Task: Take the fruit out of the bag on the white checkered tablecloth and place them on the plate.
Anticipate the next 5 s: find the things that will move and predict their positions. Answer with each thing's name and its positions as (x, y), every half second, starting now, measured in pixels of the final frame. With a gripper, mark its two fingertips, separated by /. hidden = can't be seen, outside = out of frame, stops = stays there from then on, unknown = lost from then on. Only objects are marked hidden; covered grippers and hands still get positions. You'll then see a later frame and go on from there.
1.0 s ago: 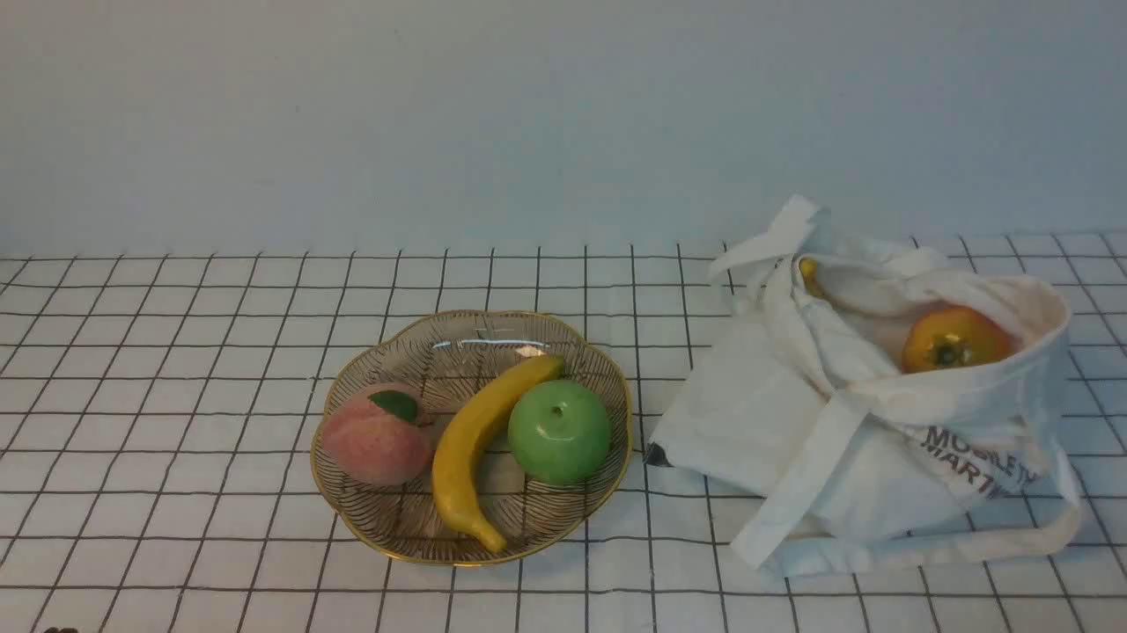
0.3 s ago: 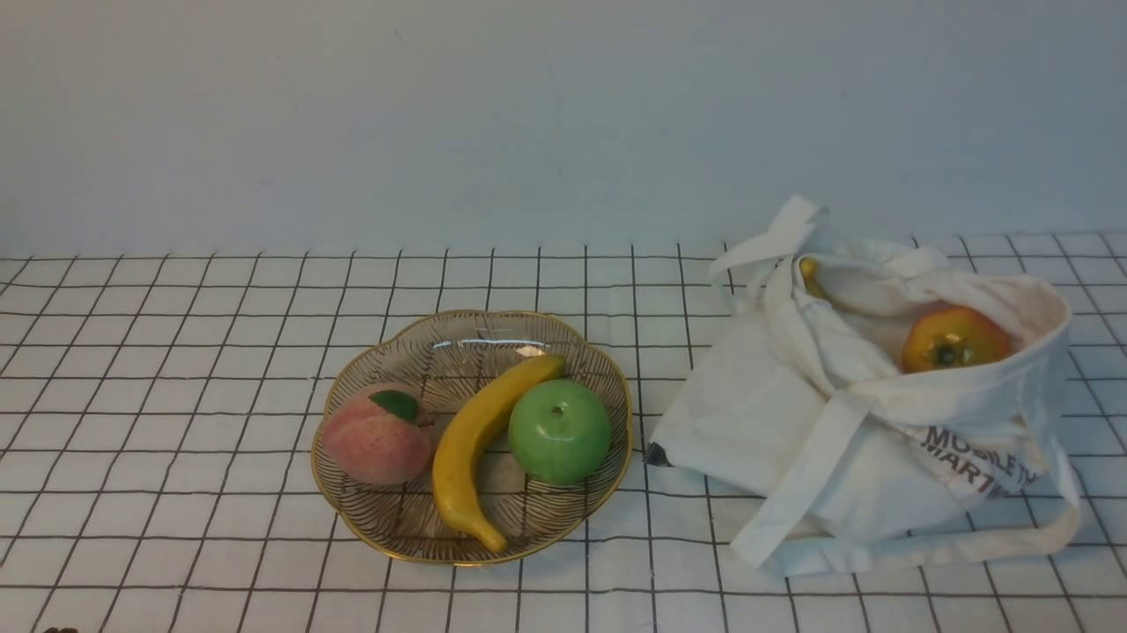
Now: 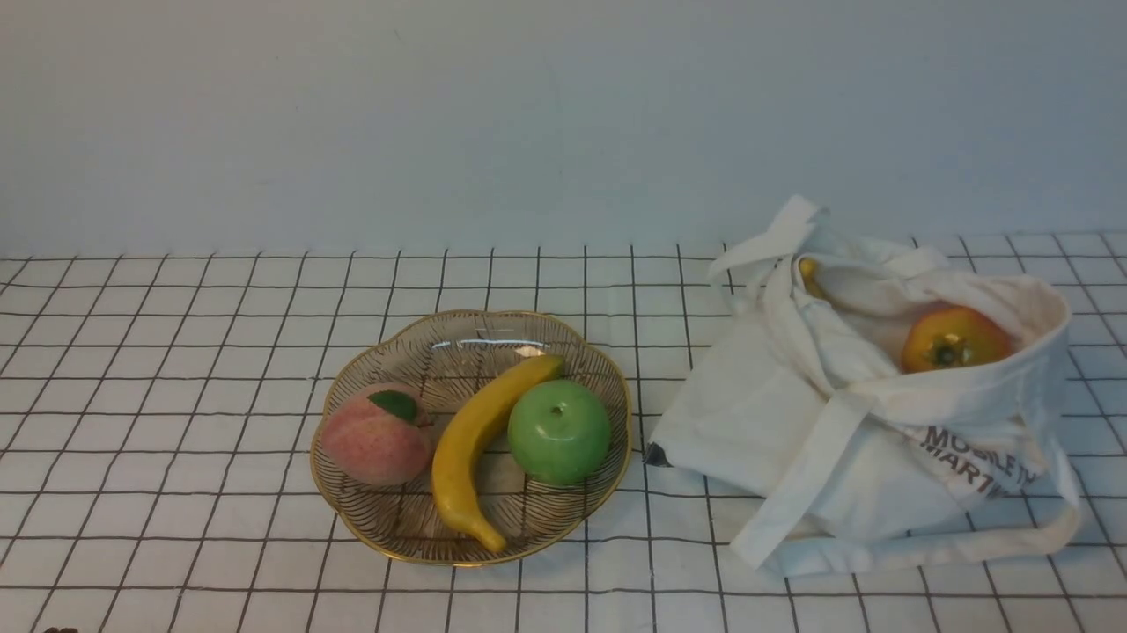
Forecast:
red-yellow pomegranate: (958, 350) (958, 350) (958, 350) (958, 350) (958, 350) (957, 353) (954, 350) (958, 339) (939, 244) (613, 311) (500, 437)
robot's right gripper: outside outside outside (1027, 182)/(1028, 182) (956, 288)/(958, 288) (928, 331)/(977, 320) (910, 353)/(989, 331) (929, 345)/(999, 328) (912, 226)/(989, 215) (579, 285)/(640, 259) (473, 444)/(528, 408)

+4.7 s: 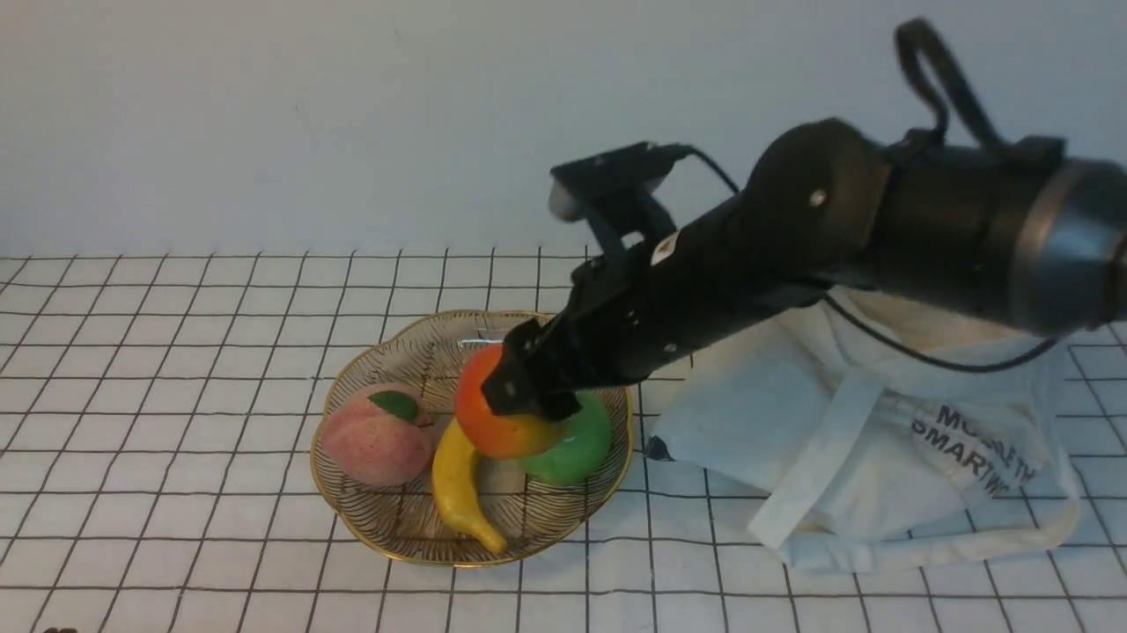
red-yellow pomegranate: (512, 401) (492, 461) (500, 490) stops
robot's right gripper: (499, 391)/(556, 358) (471, 441)/(527, 403) (475, 431)/(535, 388) (909, 24)/(909, 24) outside outside outside outside outside outside outside

